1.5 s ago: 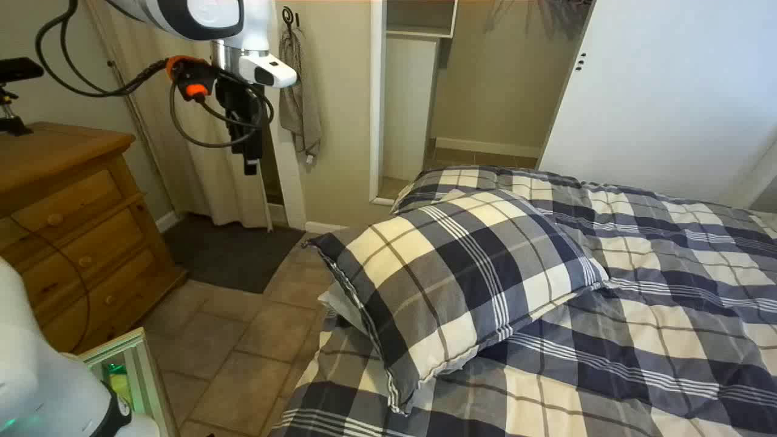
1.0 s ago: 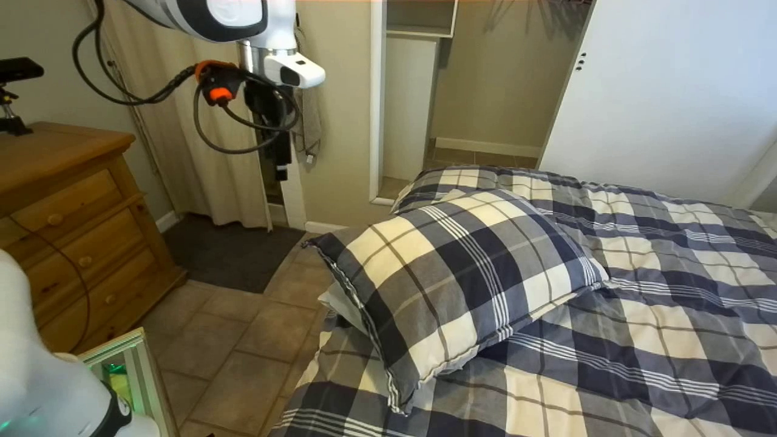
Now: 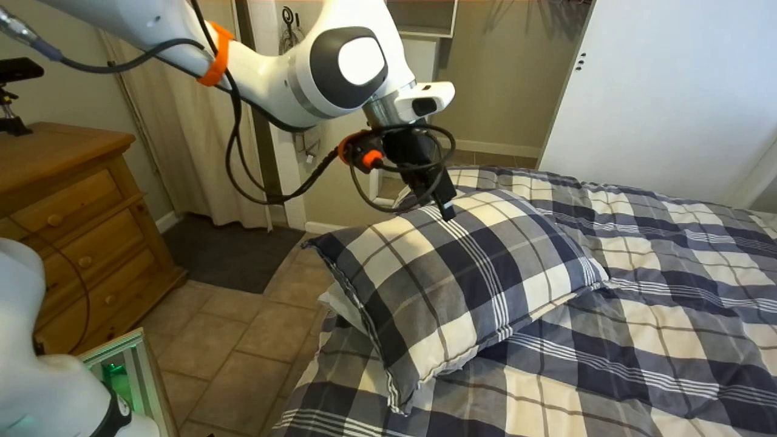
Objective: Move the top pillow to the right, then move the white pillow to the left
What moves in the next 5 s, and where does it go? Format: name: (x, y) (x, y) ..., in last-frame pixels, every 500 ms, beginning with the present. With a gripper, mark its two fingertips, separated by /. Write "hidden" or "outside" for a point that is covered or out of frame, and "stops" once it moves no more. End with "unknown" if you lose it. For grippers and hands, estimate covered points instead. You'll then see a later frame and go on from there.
gripper: (452, 217)/(429, 204) (460, 215)/(436, 200) (493, 212)/(465, 196) (470, 207)/(446, 185) (492, 233)/(467, 210) (489, 236)/(464, 215) (475, 248)/(452, 225) (472, 252)/(457, 236) (464, 243)/(460, 239) (463, 240)/(463, 239) (466, 224)/(465, 223)

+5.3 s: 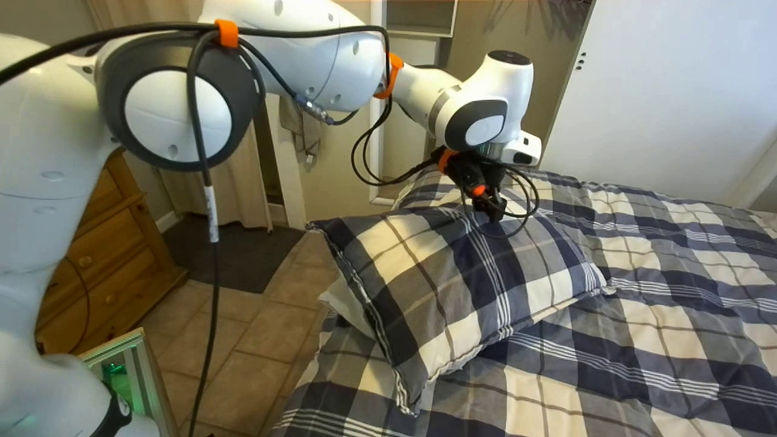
plaid pillow: (455, 284) (459, 285) (468, 283) (493, 300) (529, 316) (543, 331) (549, 334) (550, 336) (545, 342) (541, 348) (569, 347)
gripper: (478, 217)/(478, 217) (492, 213)/(491, 213) (496, 205)/(495, 205) (521, 204)/(521, 204) (548, 214)/(547, 213) (557, 227)/(556, 227) (557, 227)/(556, 227) (553, 240)/(553, 239) (565, 265)/(564, 265) (595, 271)/(594, 271) (661, 255)/(660, 255)

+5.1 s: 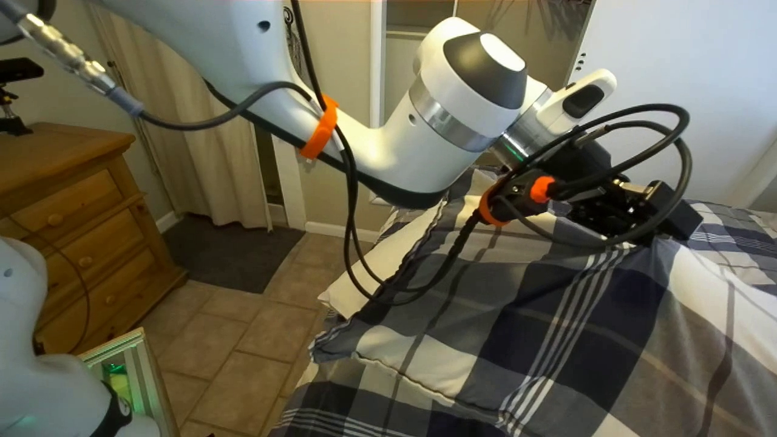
plaid pillow: (573, 347) (588, 346) (594, 360) (585, 372) (578, 381) stops
gripper: (670, 253)/(669, 253) (705, 246)/(703, 246) (691, 256)/(689, 256) (699, 273)/(697, 273) (765, 237)/(724, 236) (711, 239)/(644, 227) (587, 227)/(542, 208) (548, 235)/(508, 216) (501, 236)/(467, 223) (473, 237)/(443, 227) (474, 234)/(444, 224)

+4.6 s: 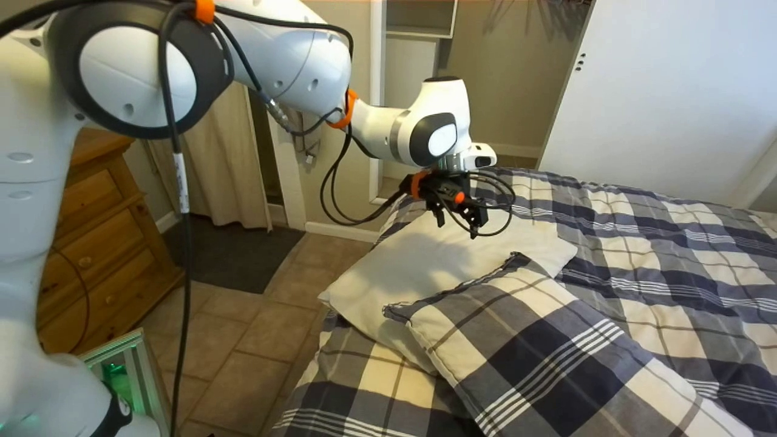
white pillow: (444, 278) (444, 278) (444, 278) (444, 278) (444, 278) (444, 278) (444, 278) (446, 268) (449, 253) (453, 237) (463, 227)
gripper: (474, 237)/(444, 227) (470, 232)/(441, 223) (439, 235)/(416, 226) (429, 230)/(409, 220) (420, 247)/(400, 237) (416, 249)/(406, 244) (414, 245)/(413, 245) (421, 229)/(420, 229) (435, 202)/(434, 202) (455, 172)/(454, 172) (477, 150)/(476, 150)

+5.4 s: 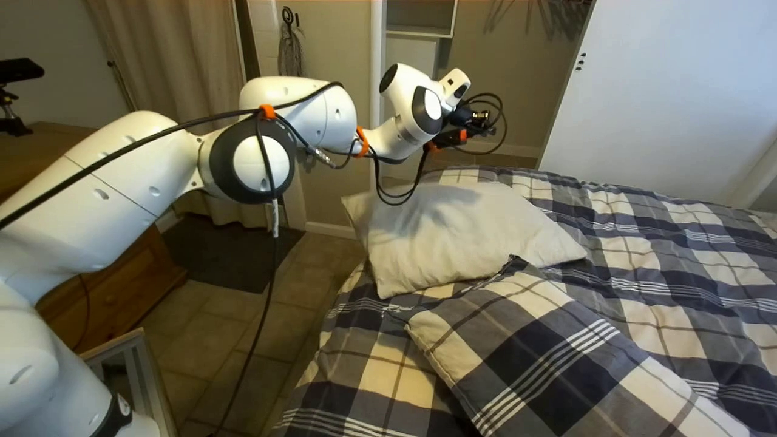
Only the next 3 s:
gripper: (494, 130)/(485, 132) (480, 120)/(460, 121) (448, 133)/(426, 127) (429, 167)/(410, 157) (402, 183)/(389, 172) (387, 184)/(385, 175) (372, 182)/(376, 177)

